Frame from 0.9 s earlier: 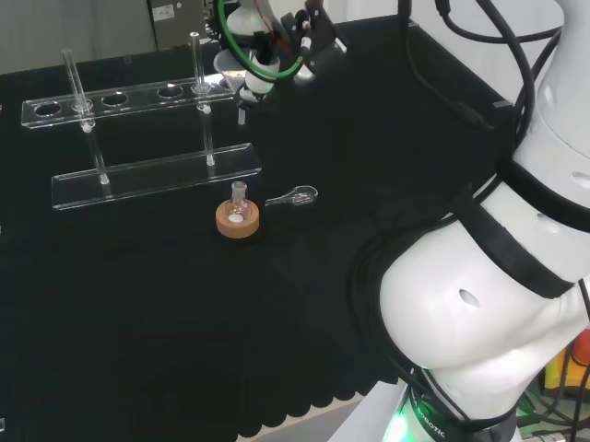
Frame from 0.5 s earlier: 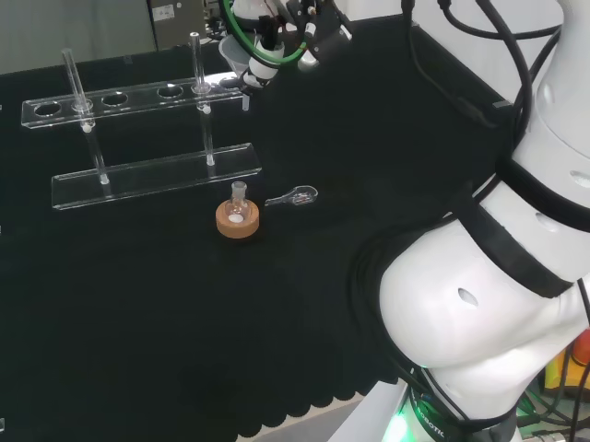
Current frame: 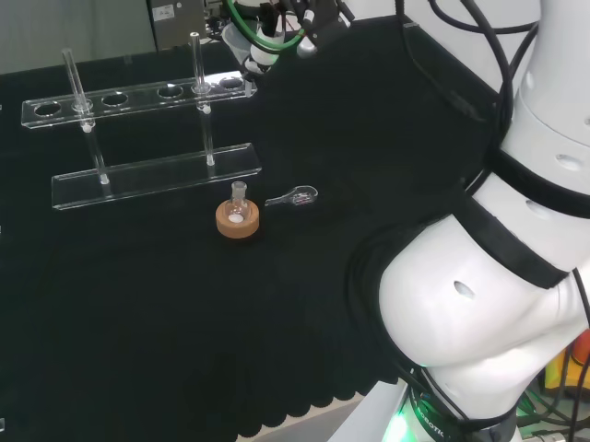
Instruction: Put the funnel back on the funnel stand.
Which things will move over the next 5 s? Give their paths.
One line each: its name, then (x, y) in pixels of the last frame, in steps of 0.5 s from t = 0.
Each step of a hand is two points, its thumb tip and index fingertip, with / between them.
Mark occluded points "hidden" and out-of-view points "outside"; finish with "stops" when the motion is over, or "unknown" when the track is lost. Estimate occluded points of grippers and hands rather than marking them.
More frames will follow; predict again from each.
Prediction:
translucent plastic funnel: (246, 53) (249, 44) (249, 35) (246, 33) (236, 35) (231, 40) (231, 46) (232, 52) (233, 58) (234, 64) (233, 69)
white robot hand: (250, 76)/(243, 65) (252, 65)/(245, 55) (252, 57)/(246, 47) (248, 55)/(241, 45) (237, 57)/(231, 47) (233, 61)/(226, 51) (232, 67)/(226, 57) (233, 72)/(227, 62) (234, 78)/(228, 67) (235, 83)/(229, 73) (237, 74)/(232, 62)

